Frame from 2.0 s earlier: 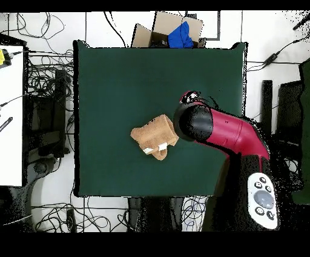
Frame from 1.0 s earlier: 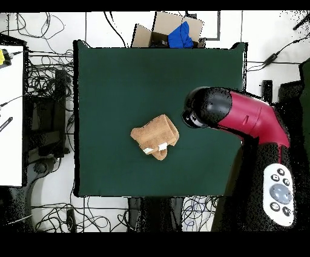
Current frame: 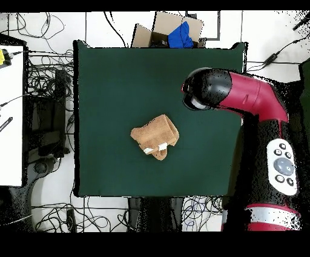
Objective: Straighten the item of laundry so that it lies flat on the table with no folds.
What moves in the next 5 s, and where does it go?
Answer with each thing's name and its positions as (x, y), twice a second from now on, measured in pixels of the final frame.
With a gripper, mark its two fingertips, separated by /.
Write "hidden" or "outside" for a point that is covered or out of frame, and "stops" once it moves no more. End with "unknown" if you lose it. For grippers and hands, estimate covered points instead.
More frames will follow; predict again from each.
gripper: (194, 88)/(205, 92) (184, 86)/(195, 85) (167, 80)/(177, 80) (155, 76)/(165, 76) (146, 74)/(156, 75) (142, 78)/(152, 79) (145, 87)/(154, 88) (151, 92)/(160, 93) (154, 98)/(163, 98) (155, 103)/(164, 103) (158, 110)/(167, 109)

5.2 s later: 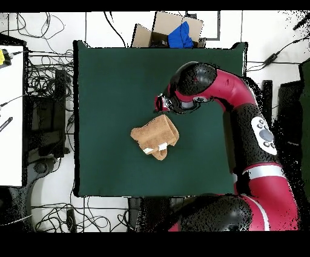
gripper: (158, 112)/(167, 111) (163, 113)/(172, 111) (168, 113)/(177, 112) (165, 114)/(173, 113) (161, 119)/(169, 117) (156, 127)/(164, 126) (158, 126)/(164, 126) (162, 124)/(162, 124) stops

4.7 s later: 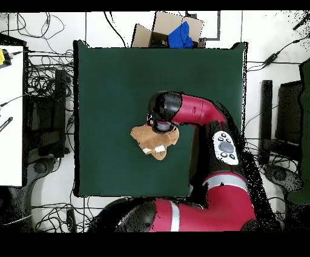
tan towel: (155, 136) (157, 132) (161, 129) (168, 128) (172, 128) (170, 132) (166, 133) (172, 127) (174, 124) (174, 122) (172, 120)
gripper: (161, 125)/(161, 125) (165, 125)/(165, 125) (173, 120)/(173, 120) (175, 118)/(175, 118) (175, 118)/(175, 118) (176, 121)/(176, 121) (179, 121)/(179, 121) (184, 115)/(184, 115) (180, 113)/(180, 113) (178, 112)/(178, 112) (174, 111)/(174, 111)

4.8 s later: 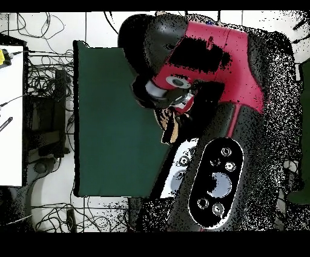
tan towel: (173, 122) (168, 116) (158, 105) (152, 99) (156, 101) (159, 103) (162, 109) (163, 112) (166, 114) (172, 118) (176, 120)
gripper: (176, 111)/(176, 111) (171, 106)/(171, 106) (159, 94)/(159, 94) (154, 90)/(154, 90) (158, 93)/(158, 93) (163, 100)/(163, 100) (164, 121)/(164, 121) (170, 128)/(170, 128) (183, 134)/(183, 134) (200, 139)/(200, 139) (203, 144)/(203, 144)

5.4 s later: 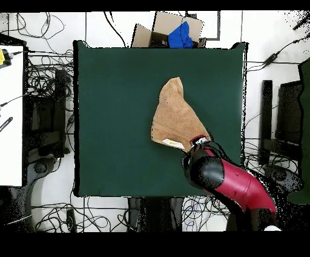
tan towel: (177, 120) (185, 119) (189, 118) (193, 117) stops
gripper: (207, 141)/(207, 141) (220, 136)/(220, 136) (221, 131)/(221, 131) (219, 123)/(225, 130) (218, 119)/(225, 126) (213, 114)/(220, 122) (175, 108)/(184, 114) (162, 109)/(171, 115) (166, 117)/(174, 122) (169, 120)/(177, 125) (173, 118)/(181, 124)

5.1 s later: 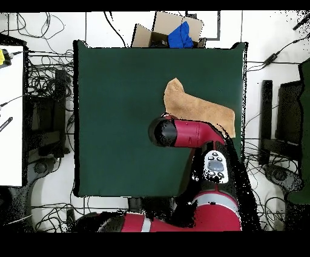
tan towel: (194, 116) (194, 116) (194, 116) (194, 116) (194, 117) (194, 117) (194, 117) (194, 117) (191, 117) (187, 119) (183, 122)
gripper: (174, 117)/(181, 123) (180, 105)/(188, 111) (184, 96)/(191, 102) (184, 97)/(191, 103) (183, 98)/(190, 104) (183, 98)/(189, 104) (187, 101)/(187, 101) (185, 101)/(185, 101) (181, 102)/(181, 102) (174, 107)/(174, 107) (168, 115)/(168, 115)

